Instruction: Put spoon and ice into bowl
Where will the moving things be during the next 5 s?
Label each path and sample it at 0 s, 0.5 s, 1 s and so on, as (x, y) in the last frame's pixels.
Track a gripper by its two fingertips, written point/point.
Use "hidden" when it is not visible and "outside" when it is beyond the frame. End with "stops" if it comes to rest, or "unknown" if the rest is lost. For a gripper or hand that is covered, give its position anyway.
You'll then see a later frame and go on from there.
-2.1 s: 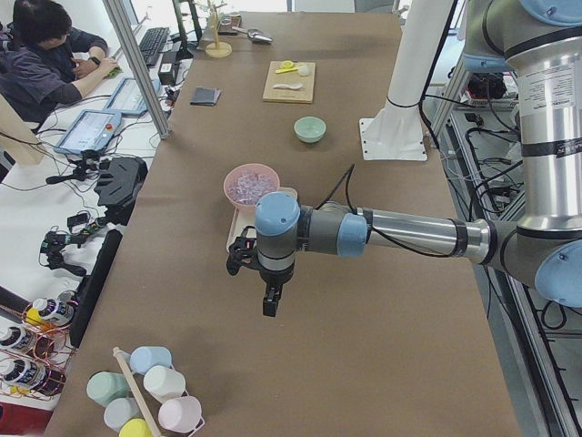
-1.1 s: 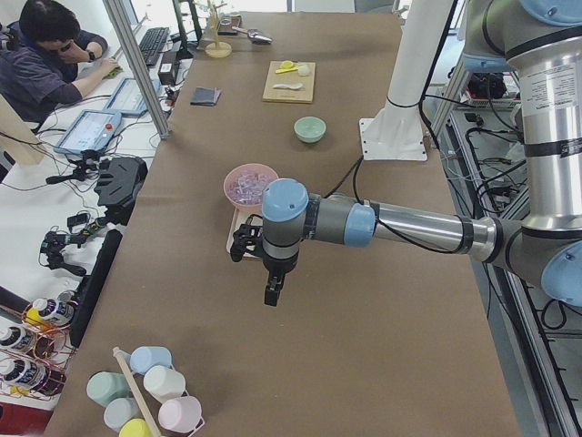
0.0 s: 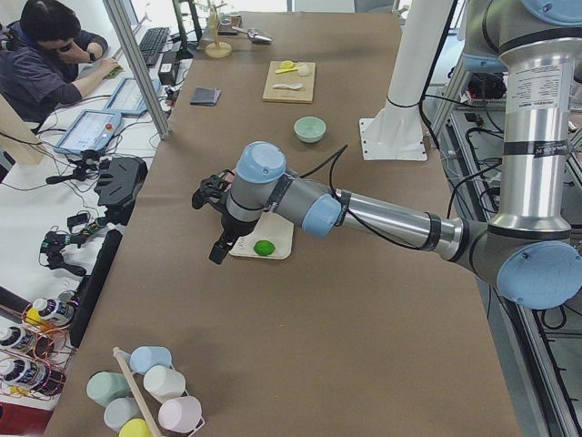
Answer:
clear ice cube: hidden hidden (256, 191) (256, 191) (256, 191) (256, 191) (256, 191) (256, 191) (257, 177) (258, 160) (273, 146)
robot's left gripper: (218, 259)/(237, 235) (228, 237)/(245, 214) (241, 205)/(254, 183) (246, 193)/(257, 174) (249, 192)/(260, 176) (251, 192)/(260, 179) (253, 192)/(262, 180) (256, 191)/(263, 181) (258, 186)/(261, 182) (258, 168)/(261, 163) (265, 134)/(266, 128)
robot's right gripper: outside (291, 1)/outside (287, 27)/(285, 21) (287, 49)/(286, 40) (288, 57)/(287, 47) stops

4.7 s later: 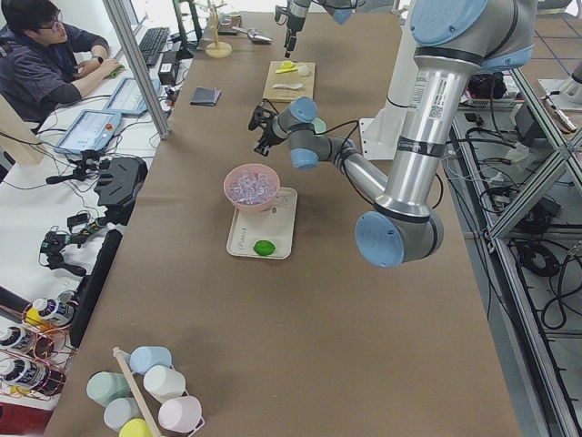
clear ice cube: (258, 153) (284, 142) (310, 130) stops
robot's left gripper: (257, 151)/(259, 145) (278, 128)/(279, 121) (305, 123)/(306, 117) (307, 129)/(310, 112) (305, 123)/(308, 103) (288, 129)/(290, 108) (265, 157)/(269, 138) (236, 224)/(248, 205) (214, 289)/(233, 264) (216, 300)/(236, 274) (220, 304)/(239, 277)
robot's right gripper: (288, 58)/(287, 48) (288, 58)/(287, 49) (288, 58)/(287, 49) (288, 58)/(287, 49) (288, 59)/(287, 50) (288, 61)/(288, 52) (287, 65)/(287, 54) (286, 69)/(287, 58) (284, 77)/(285, 67) (283, 87)/(285, 78) (285, 88)/(286, 83)

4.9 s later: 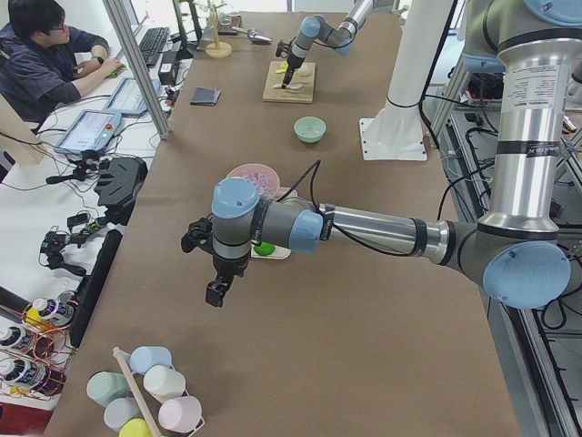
white ceramic spoon: (288, 86) (288, 86) (288, 86) (290, 89) (303, 103) (306, 113) (306, 121) stops
robot's left gripper: (219, 303)/(238, 276) (221, 306)/(241, 279) (222, 306)/(241, 279) (221, 305)/(240, 278) (221, 306)/(240, 278) (222, 307)/(241, 280) (222, 307)/(240, 279) (226, 310)/(244, 282) (245, 327)/(259, 297) (257, 321)/(266, 289) (259, 321)/(267, 289)
robot's right gripper: (284, 88)/(286, 82) (285, 89)/(286, 85) (285, 89)/(286, 87) (285, 90)/(286, 89) (297, 104)/(299, 102) (303, 114)/(305, 112) (297, 112)/(305, 106) (280, 94)/(289, 85) (271, 72)/(278, 62) (270, 50)/(269, 38) (280, 26)/(276, 16)

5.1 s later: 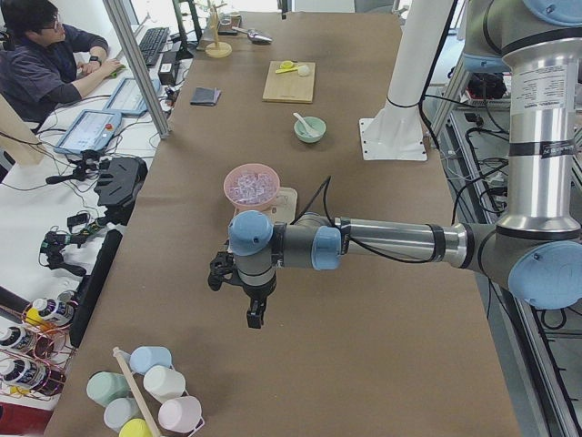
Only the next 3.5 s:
robot's right gripper: (285, 20)/(281, 11) (303, 8)/(300, 1) (307, 8)/outside stops

